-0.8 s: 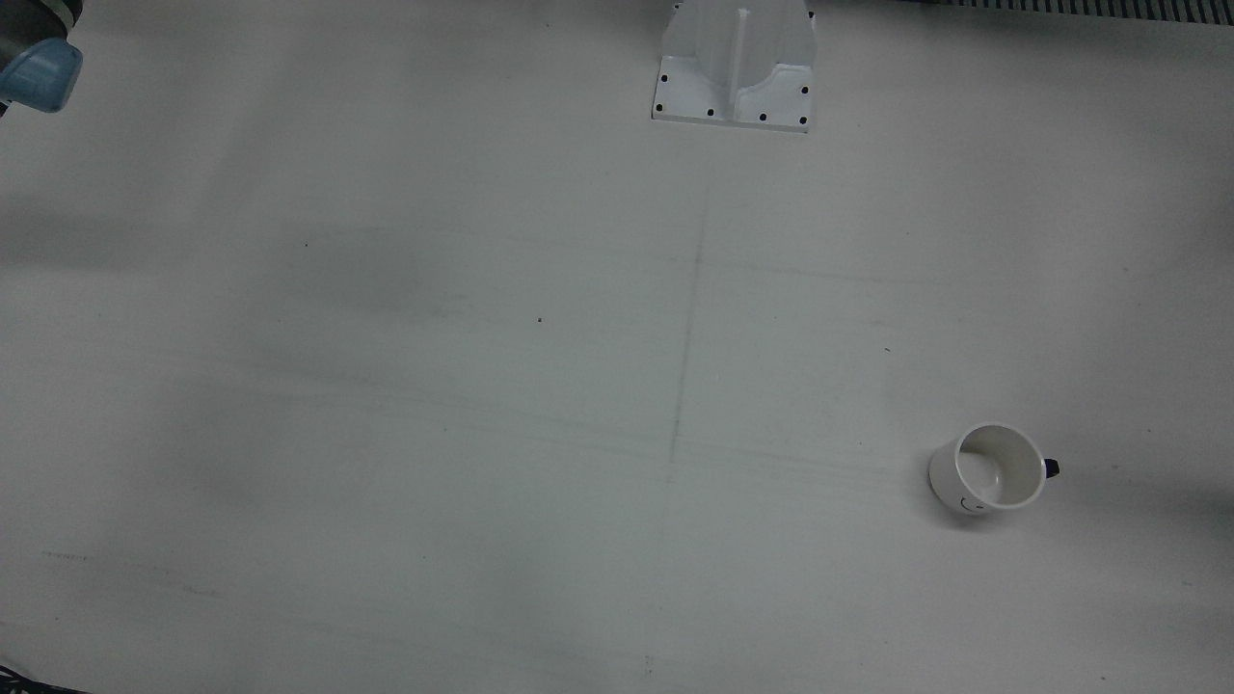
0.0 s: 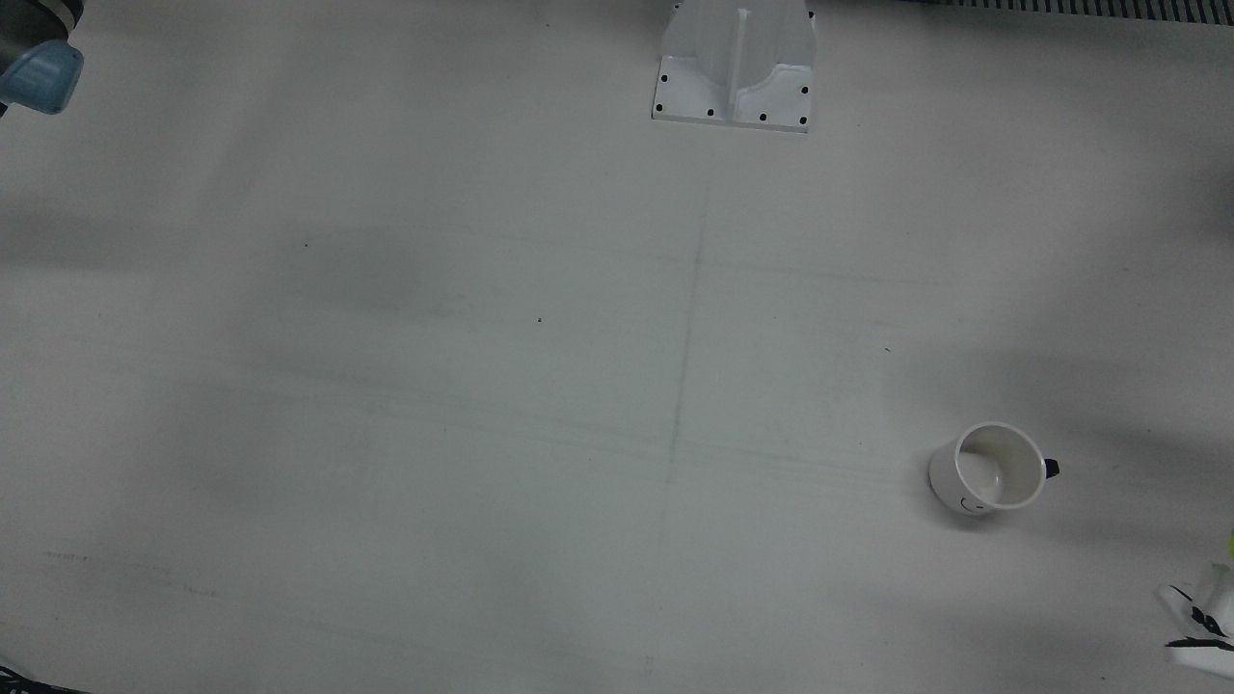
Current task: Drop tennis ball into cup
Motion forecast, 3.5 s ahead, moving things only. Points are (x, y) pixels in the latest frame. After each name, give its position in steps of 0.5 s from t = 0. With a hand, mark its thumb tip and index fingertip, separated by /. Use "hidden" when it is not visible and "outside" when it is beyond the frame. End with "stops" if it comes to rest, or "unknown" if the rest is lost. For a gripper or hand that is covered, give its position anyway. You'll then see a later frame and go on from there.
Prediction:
yellow tennis ball: (1232, 549) (1179, 511) (1124, 473) (1075, 453) (1035, 459) (996, 465) (990, 472) (985, 478)
five-fingered robot hand: (1232, 528)/(1165, 652) (1180, 489)/(1095, 608) (1125, 451)/(1025, 564) (1094, 426)/(992, 548) (1096, 422)/(1012, 573) (1097, 418)/(1032, 596) outside outside

